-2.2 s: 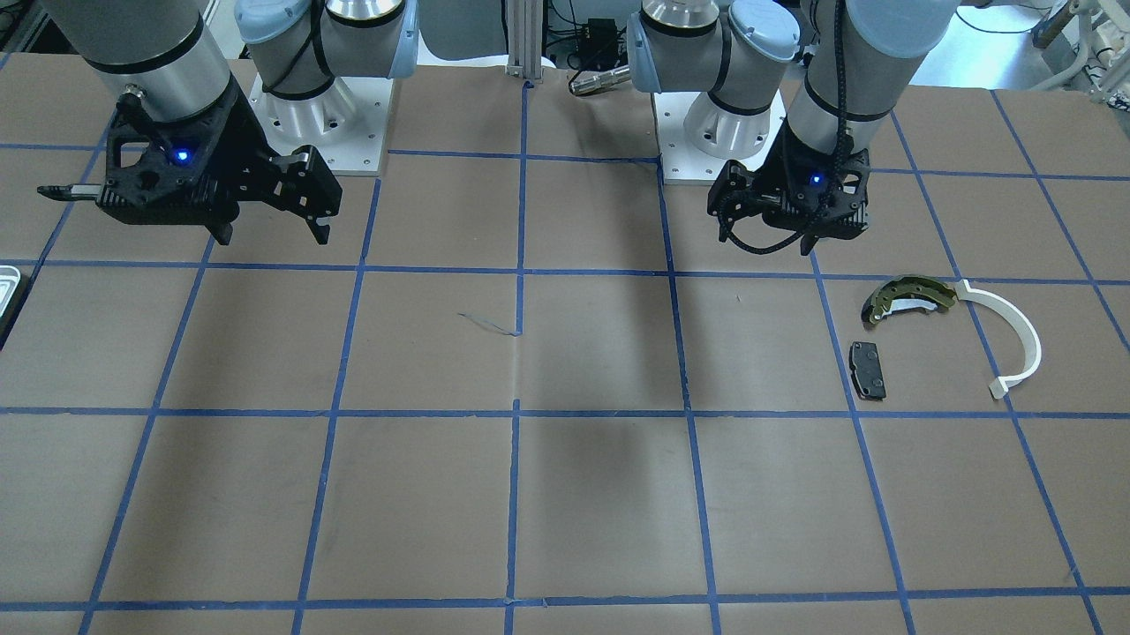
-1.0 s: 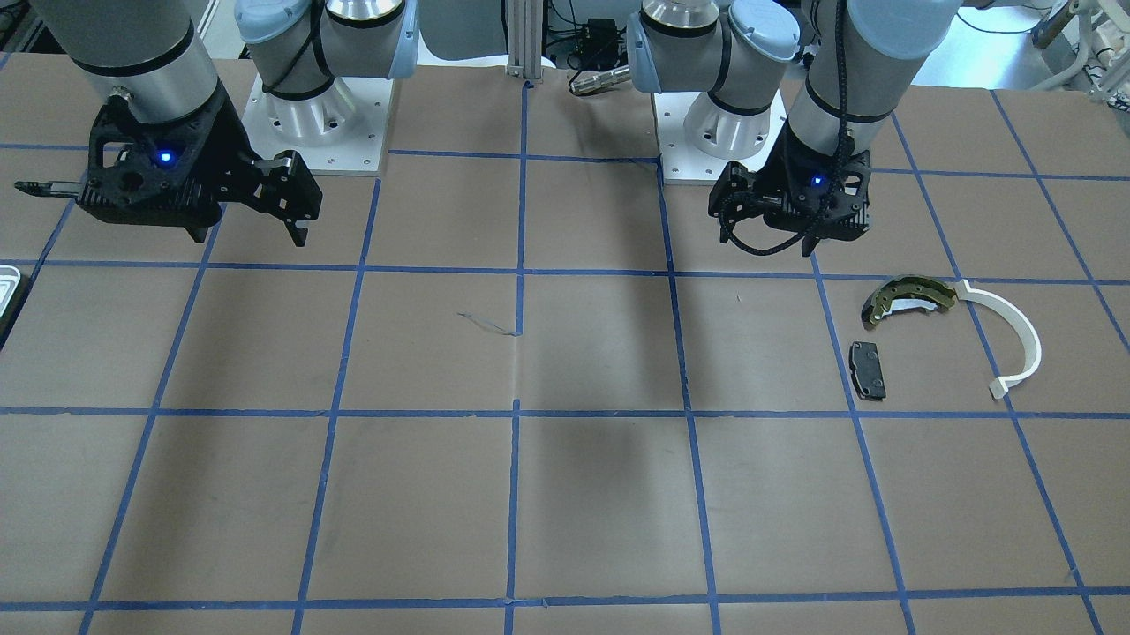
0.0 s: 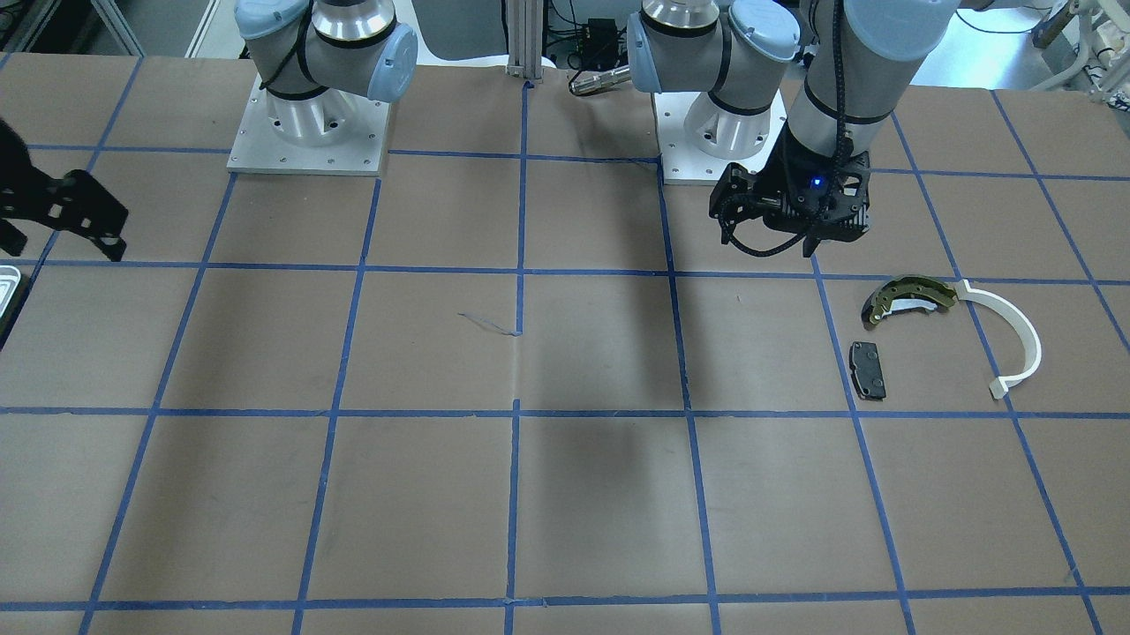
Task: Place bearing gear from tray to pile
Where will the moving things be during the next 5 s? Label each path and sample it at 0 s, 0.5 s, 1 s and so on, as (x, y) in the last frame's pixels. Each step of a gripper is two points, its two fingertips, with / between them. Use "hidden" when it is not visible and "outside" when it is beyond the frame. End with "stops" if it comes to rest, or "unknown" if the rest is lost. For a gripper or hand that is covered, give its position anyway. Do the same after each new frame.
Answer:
robot's right gripper: (117, 254)/(25, 248) outside outside outside outside outside outside outside outside outside (116, 380)/(97, 378)

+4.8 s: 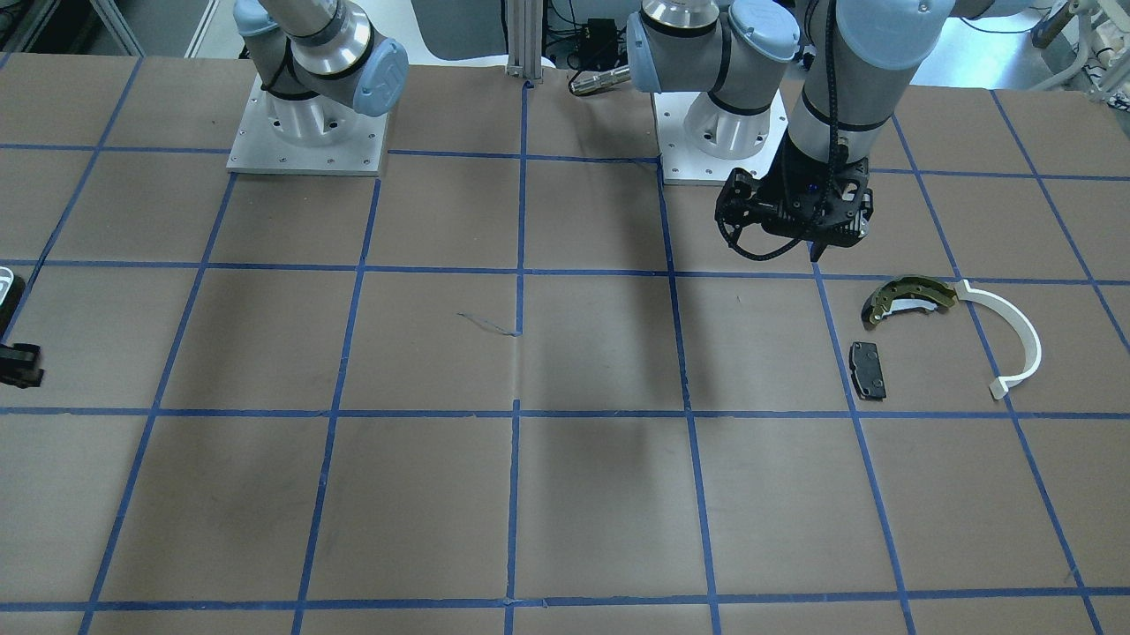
robot's left gripper: (807, 259)/(733, 246) (807, 259)/(733, 246) (807, 259)/(734, 247) (808, 259)/(734, 246) (807, 259)/(734, 246) (787, 264)/(717, 250) (719, 286)/(654, 274) (654, 303)/(593, 291) (615, 336)/(557, 321) (596, 350)/(542, 333) (586, 357)/(544, 344)
robot's right gripper: (34, 376)/(14, 375) (266, 367)/(247, 366) (453, 350)/(436, 349) (551, 331)/(535, 330) (545, 345)/(505, 345) (403, 359)/(333, 351) (172, 332)/(92, 325) (22, 297)/outside outside outside outside

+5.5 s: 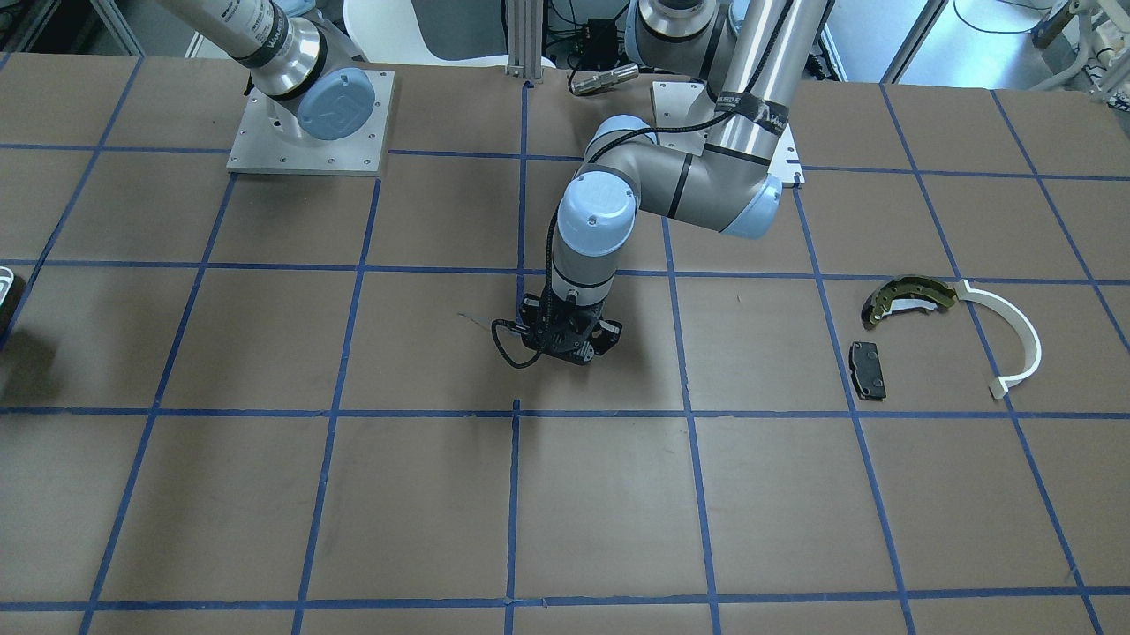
robot's left gripper: (581, 358)/(545, 347) (572, 356)/(559, 352) (663, 381)/(647, 377) (861, 390)/(844, 386) (952, 370)/(936, 366) (933, 359)/(918, 356) (916, 356)/(902, 352) (928, 359)/(901, 353) (969, 377)/(904, 362) (920, 392)/(849, 380) (745, 382)/(676, 375)
robot's right gripper: outside outside outside (15, 314)/outside (237, 343)/(219, 342) (449, 336)/(433, 334) (552, 330)/(537, 329) (566, 342)/(531, 340) (437, 361)/(362, 360) (294, 298)/(197, 291) (305, 256)/(211, 252)

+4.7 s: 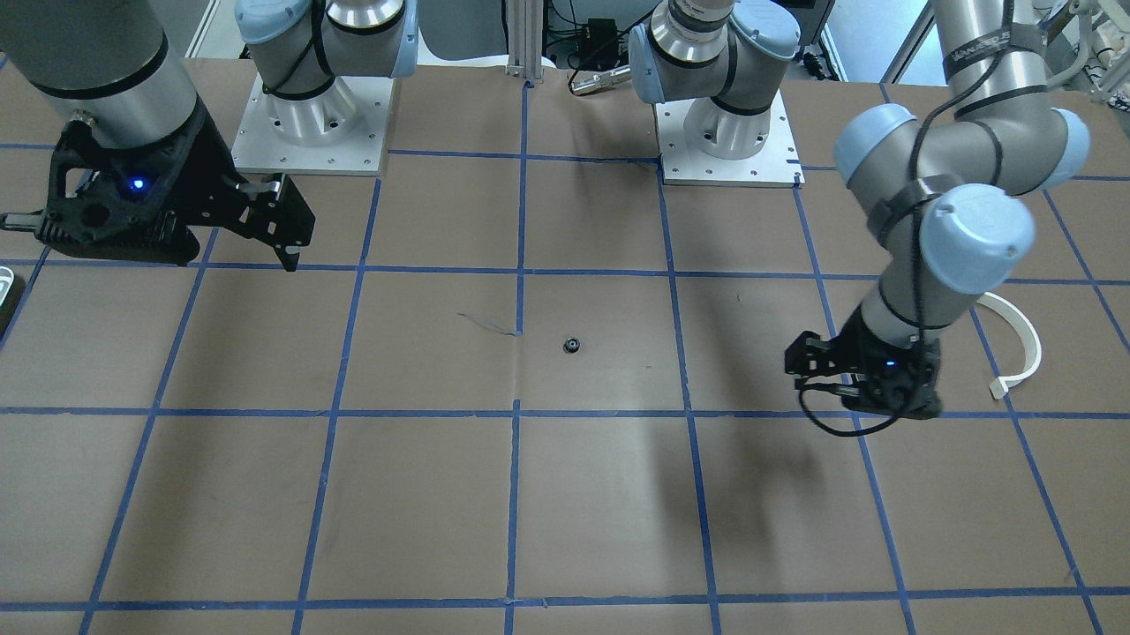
robot's left gripper: (870, 393)/(799, 384) (687, 368)/(619, 363) (618, 344)/(556, 339) (614, 336)/(555, 331) (602, 337)/(547, 331) (585, 340)/(554, 336) (578, 343)/(558, 340) (591, 361)/(577, 360) (717, 401)/(702, 400) (888, 404)/(872, 402) (963, 368)/(949, 366)
robot's right gripper: (291, 267)/(193, 261) (312, 262)/(221, 260) (325, 257)/(234, 265) stops

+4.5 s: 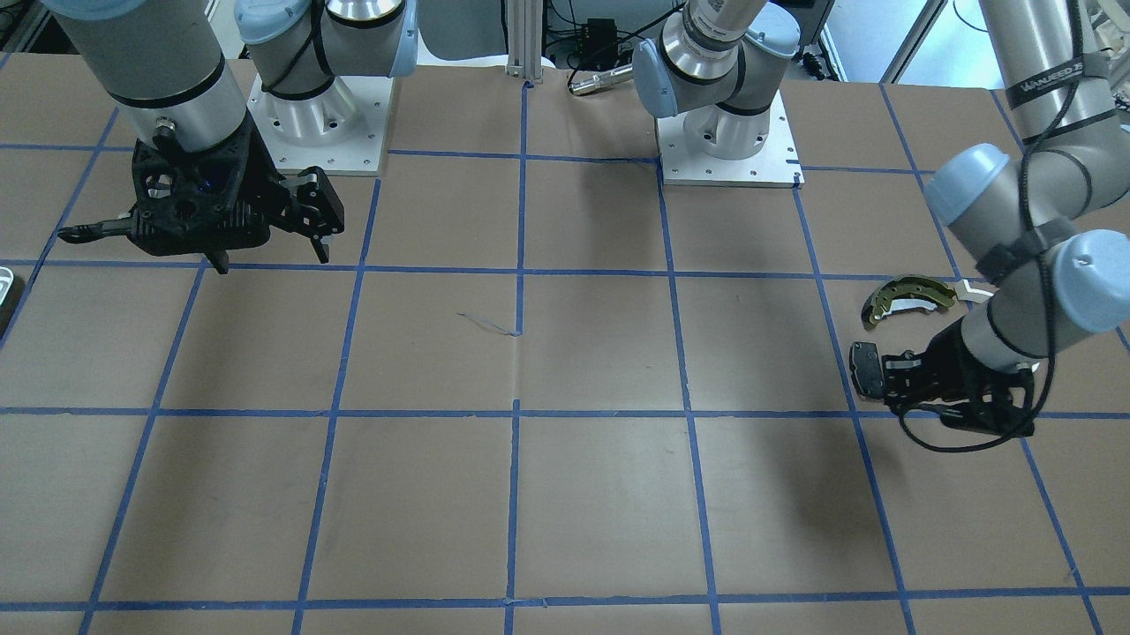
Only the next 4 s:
robot's left gripper: (898, 402)/(883, 399) (964, 366)/(950, 363) (948, 355)/(936, 353) (936, 348)/(924, 346) (936, 349)/(922, 347) (973, 352)/(919, 342) (1001, 364)/(934, 352) (942, 358)/(863, 345) (831, 310)/(749, 297)

